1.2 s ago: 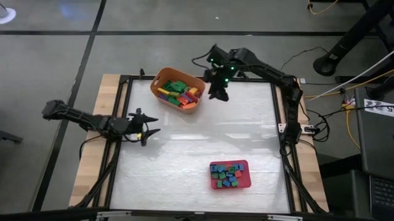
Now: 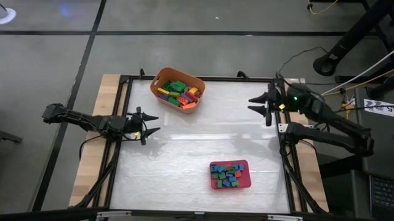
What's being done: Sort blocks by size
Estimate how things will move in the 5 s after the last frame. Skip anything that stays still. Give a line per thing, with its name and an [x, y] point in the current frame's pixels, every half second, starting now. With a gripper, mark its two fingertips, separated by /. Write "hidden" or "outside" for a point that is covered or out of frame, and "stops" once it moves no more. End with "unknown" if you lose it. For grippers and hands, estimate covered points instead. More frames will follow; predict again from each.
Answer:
robot's right gripper: [248, 107]/[248, 102] [245, 110]/[246, 105] [249, 113]/[250, 107] [250, 115]/[250, 109] [248, 121]/[248, 115] [250, 128]/[248, 122] [247, 131]/[246, 126] stops

